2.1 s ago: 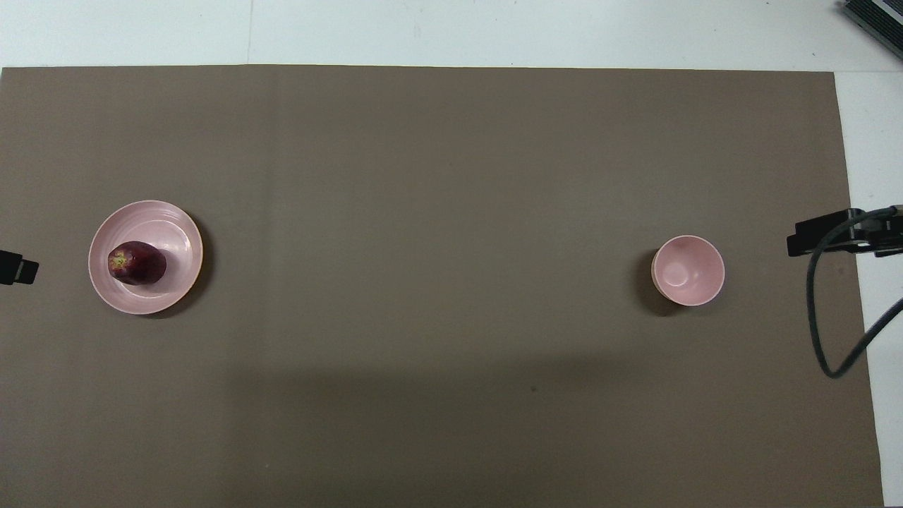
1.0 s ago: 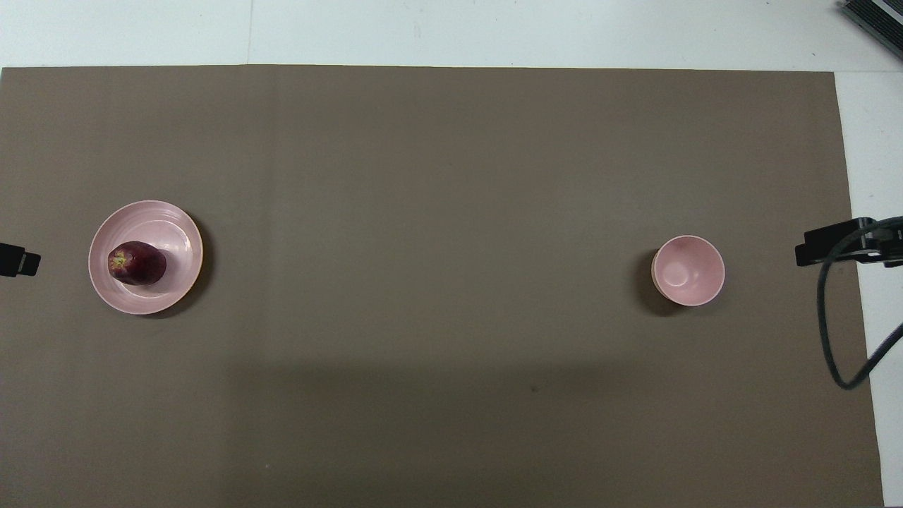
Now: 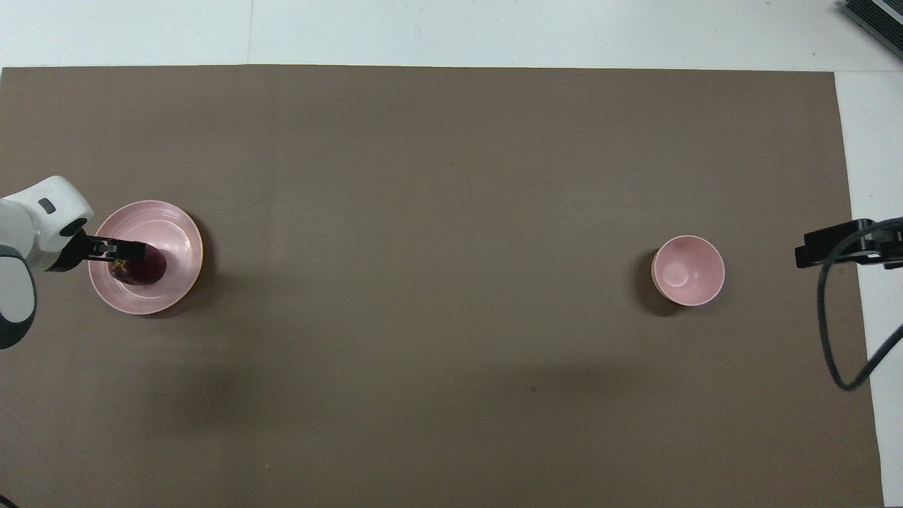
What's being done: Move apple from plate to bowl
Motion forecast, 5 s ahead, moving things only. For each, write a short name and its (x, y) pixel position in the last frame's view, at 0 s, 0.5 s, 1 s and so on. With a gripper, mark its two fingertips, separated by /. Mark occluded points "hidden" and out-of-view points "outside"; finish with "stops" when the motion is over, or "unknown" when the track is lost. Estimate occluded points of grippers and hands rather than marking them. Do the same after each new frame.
dark red apple: (137, 262) (137, 262) (137, 262) (137, 262) (127, 251) (127, 251) (259, 255) (371, 264) (418, 271) (484, 280) (497, 288)
robot's left gripper: (141, 252)/(86, 249) (159, 265)/(109, 260) (155, 269)/(106, 263) (157, 267)/(119, 262) (141, 253)/(104, 248) (190, 252)/(153, 249) (322, 260)/(287, 264) (431, 261)/(397, 271) (504, 270)/(471, 283) (513, 277)/(478, 289) (518, 281)/(484, 294)
robot's right gripper: (892, 258)/(808, 257) (891, 262)/(808, 261) (895, 263)/(812, 261) outside/(831, 272) (868, 304)/(795, 283) (785, 301)/(728, 267) (687, 321)/(638, 280) (591, 339)/(555, 283) (523, 319)/(508, 255) (538, 306)/(526, 241) (517, 318)/(504, 253)

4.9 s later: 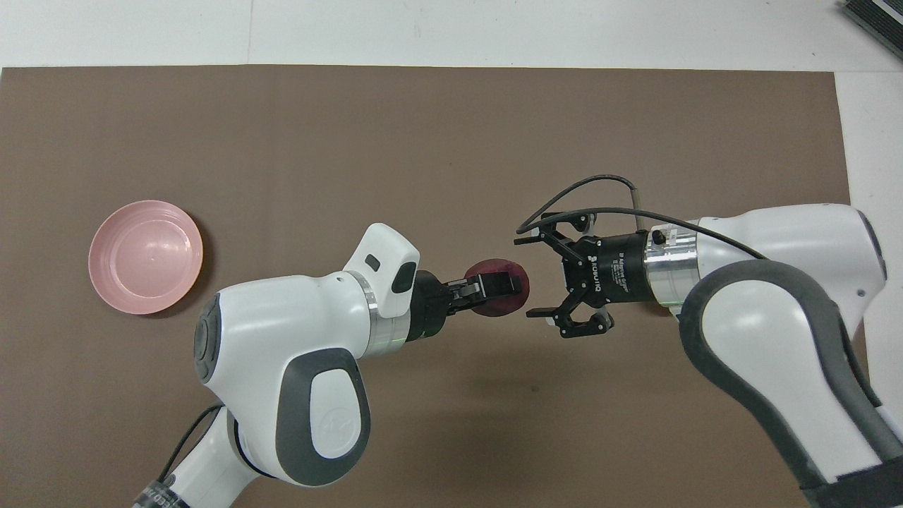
dark red apple: (497, 286) (498, 293) (495, 295) (502, 291) (523, 279) (596, 264) (650, 272) (710, 265) (690, 268) stops
robot's left gripper: (518, 281)/(484, 293) (519, 287)/(485, 299) (517, 289)/(483, 301) (522, 287)/(477, 309) (522, 286)/(477, 309) (516, 280)/(471, 304) (444, 254)/(397, 271) (370, 269)/(316, 273) (299, 243)/(236, 240) (190, 216)/(113, 201) (97, 240)/(11, 218)
robot's right gripper: (522, 314)/(510, 248) (503, 320)/(490, 268) (500, 319)/(488, 271) (501, 318)/(489, 271) (530, 302)/(520, 254) (625, 286)/(614, 242) (689, 283)/(667, 245) (728, 277)/(705, 242) (711, 277)/(687, 242) (762, 258)/(716, 218) (831, 217)/(764, 207)

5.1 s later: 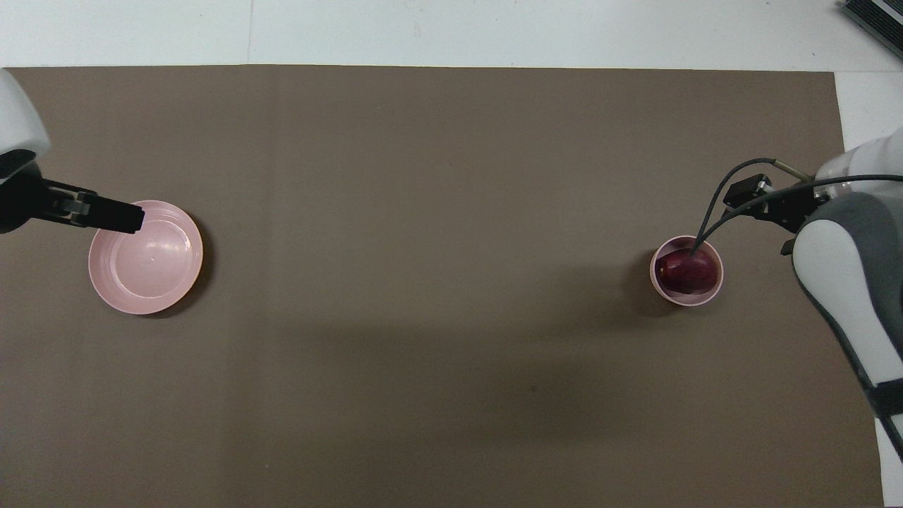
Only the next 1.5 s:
robot's left gripper: (86, 245)/outside (63, 249)/outside (58, 250)/outside (53, 250)/outside
robot's right gripper: (840, 216)/(771, 209) (872, 238)/(797, 231) (896, 241)/(816, 235) (895, 239)/(813, 235)

